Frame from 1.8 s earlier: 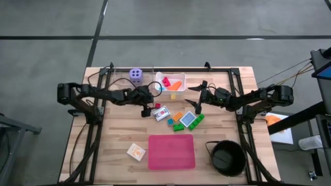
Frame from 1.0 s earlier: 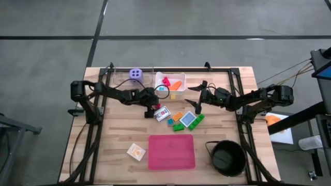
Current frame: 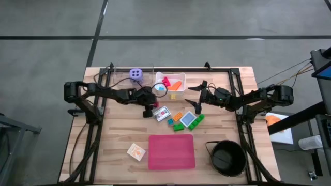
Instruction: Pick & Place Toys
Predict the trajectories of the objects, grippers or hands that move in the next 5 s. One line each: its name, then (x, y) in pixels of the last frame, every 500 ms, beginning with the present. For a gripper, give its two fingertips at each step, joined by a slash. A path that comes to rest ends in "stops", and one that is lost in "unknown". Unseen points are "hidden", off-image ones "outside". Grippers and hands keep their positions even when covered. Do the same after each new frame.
small red block: (156, 104) (162, 99) (165, 87) (164, 85) (161, 85) stops
robot's left gripper: (156, 102)/(157, 106) (164, 97)/(164, 101) (166, 86)/(167, 90) (162, 80)/(163, 83) (160, 78)/(164, 86) (165, 79)/(168, 87) (155, 89)/(156, 96) (147, 97)/(148, 104) stops
robot's right gripper: (185, 99)/(188, 89) (185, 99)/(188, 89) (185, 99)/(188, 89) (185, 99)/(188, 89) (185, 99)/(188, 89) (185, 99)/(188, 89) (184, 100)/(187, 90) (178, 106)/(179, 96) (178, 113)/(177, 103) (173, 124)/(171, 114) (173, 128)/(170, 118)

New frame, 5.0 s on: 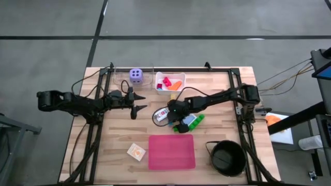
small teal block: (170, 122) (170, 122) (170, 122) (170, 122) (170, 122) (169, 123) (161, 120) (159, 108) (163, 95) (166, 88) (166, 89)
robot's right gripper: (173, 128)/(170, 118) (173, 126)/(171, 121) (173, 126)/(170, 121) (173, 126)/(171, 120) (172, 123)/(171, 120) (172, 123)/(171, 120) (167, 120)/(166, 116) (161, 110)/(160, 106) (167, 85)/(167, 82) (168, 86)/(170, 77) (172, 97)/(172, 88)

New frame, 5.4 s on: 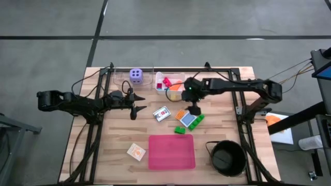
long green block: (196, 122) (196, 122) (196, 122) (189, 121) (183, 120) (176, 119) (174, 100) (172, 83) (167, 80) (167, 83) (167, 83)
orange block: (180, 115) (180, 115) (180, 115) (178, 111) (177, 107) (175, 103) stops
blue card deck: (188, 119) (188, 119) (188, 119) (187, 117) (186, 114) stops
robot's right gripper: (185, 110)/(184, 100) (198, 122)/(196, 112) (201, 124)/(200, 114) (201, 120)/(200, 116) (201, 120)/(200, 117) (178, 123)/(177, 119) (173, 102)/(174, 99) (175, 87)/(176, 83) (173, 88)/(175, 80) (171, 99)/(171, 91) (174, 107)/(174, 99)

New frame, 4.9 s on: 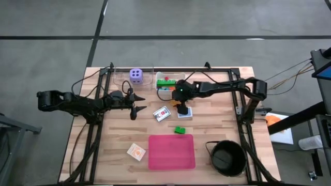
robot's right gripper: (173, 106)/(173, 98) (176, 107)/(176, 99) (178, 109)/(178, 101) (178, 108)/(178, 100) (176, 107)/(176, 99) (177, 101)/(177, 92) (174, 95)/(175, 87) (177, 101)/(177, 93) (177, 108)/(178, 100) (177, 107)/(177, 104) (177, 111)/(177, 108)

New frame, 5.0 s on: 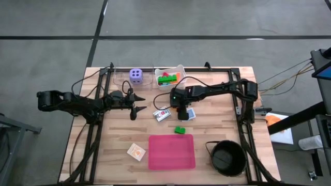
orange block: (175, 106) (164, 108) (162, 93) (167, 78) (164, 82) stops
robot's right gripper: (177, 111)/(177, 108) (162, 113)/(161, 110) (161, 98)/(161, 94) (169, 80)/(170, 77) (169, 81)/(172, 74) (162, 94)/(163, 84) (165, 101)/(166, 91) (173, 104)/(173, 94) stops

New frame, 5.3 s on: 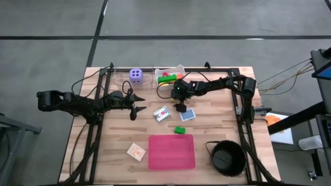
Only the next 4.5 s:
small yellow block: (173, 99) (172, 102) (172, 104) (166, 102) (165, 91) (172, 75) (173, 76) stops
robot's right gripper: (173, 107)/(173, 98) (172, 106)/(172, 99) (172, 107)/(172, 103) (163, 108)/(163, 104) (164, 87)/(165, 83) (169, 79)/(172, 74) (170, 84)/(175, 75) (171, 77)/(175, 67) (168, 93)/(170, 80) (184, 108)/(185, 96)

